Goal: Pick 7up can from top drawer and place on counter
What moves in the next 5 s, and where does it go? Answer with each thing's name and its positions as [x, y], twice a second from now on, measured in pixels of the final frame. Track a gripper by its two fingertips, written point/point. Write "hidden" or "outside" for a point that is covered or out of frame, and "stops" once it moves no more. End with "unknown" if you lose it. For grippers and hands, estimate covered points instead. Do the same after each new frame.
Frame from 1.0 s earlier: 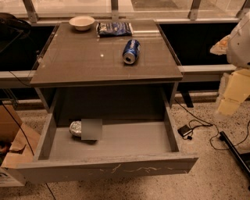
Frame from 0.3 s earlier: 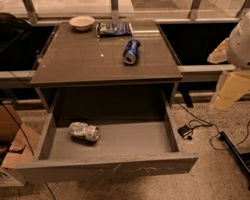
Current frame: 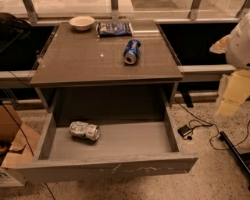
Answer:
robot gripper with yellow fingers: [220, 118]/[211, 50] [203, 125]/[193, 58] [180, 127]/[171, 64] [175, 127]/[168, 66] [157, 126]/[156, 71] [134, 127]/[134, 76] [114, 129]/[115, 82] [99, 133]/[104, 87] [88, 136]/[96, 94] [79, 141]/[89, 101] [74, 144]/[83, 108]

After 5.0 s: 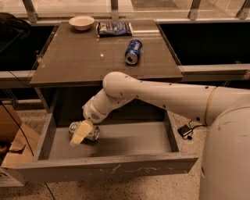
silver 7up can: [84, 131] [84, 131] [83, 131] [83, 127] [84, 116] [88, 86] [88, 60] [85, 46] [81, 46] [80, 53] [82, 56]
robot gripper with yellow fingers: [74, 144]/[83, 108] [77, 142]/[83, 114] [80, 140]/[83, 121] [82, 135]/[84, 121] [84, 125]/[86, 109] [89, 97]/[90, 78] [89, 71]/[91, 51] [85, 58]/[88, 39] [80, 56]/[83, 39] [80, 62]/[82, 46] [81, 65]/[84, 49]

